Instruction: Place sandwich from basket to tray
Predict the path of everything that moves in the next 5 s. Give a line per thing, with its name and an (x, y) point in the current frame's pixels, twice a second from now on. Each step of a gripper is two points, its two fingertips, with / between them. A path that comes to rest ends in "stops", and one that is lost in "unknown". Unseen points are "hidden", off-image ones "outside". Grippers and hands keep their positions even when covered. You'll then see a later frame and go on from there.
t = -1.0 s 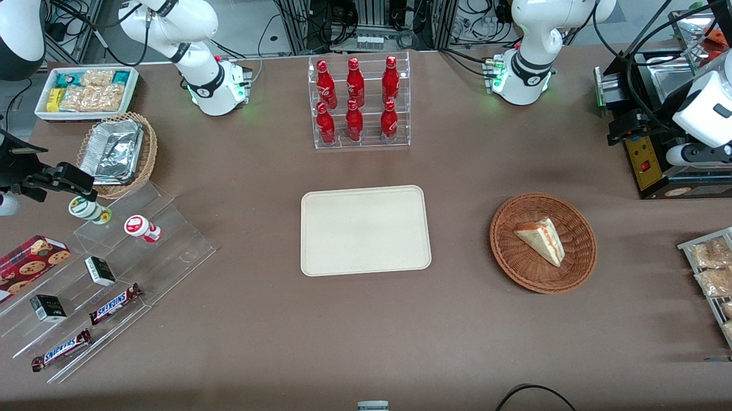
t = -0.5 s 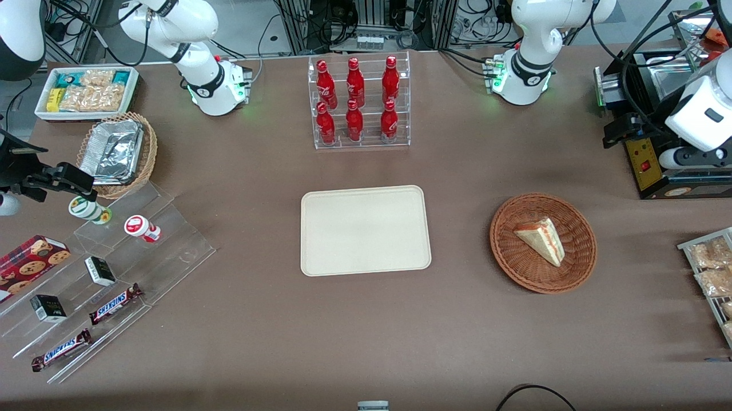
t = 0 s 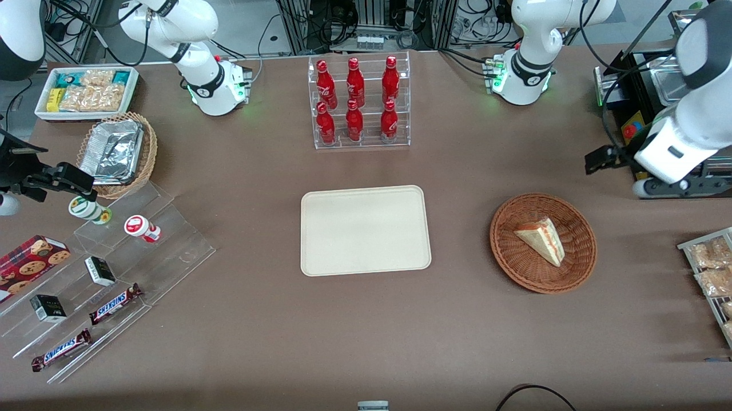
triangular wrapped sandwich: (542, 240) (542, 240) (542, 240) (542, 240) (542, 240) (542, 240) (542, 240) (524, 237) (493, 231) (446, 229) (395, 228)
gripper: (588, 171)/(631, 169) (563, 202)/(600, 201) (549, 224)/(579, 212) (548, 241)/(568, 218) (542, 244)/(559, 220) (536, 243)/(552, 219) (533, 241)/(545, 223) (535, 231)/(541, 225) (498, 215)/(504, 213) (426, 209)/(432, 208) (376, 208)/(381, 207)

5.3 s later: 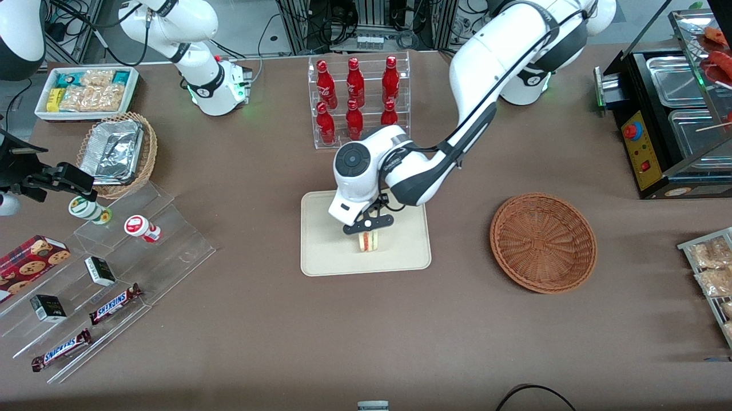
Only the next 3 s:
gripper: (363, 214)/(369, 213) (360, 218)/(365, 216) (359, 219)/(368, 216) (344, 221)/(373, 212) (361, 217)/(394, 208) (439, 218)/(477, 213) (510, 199)/(552, 199)

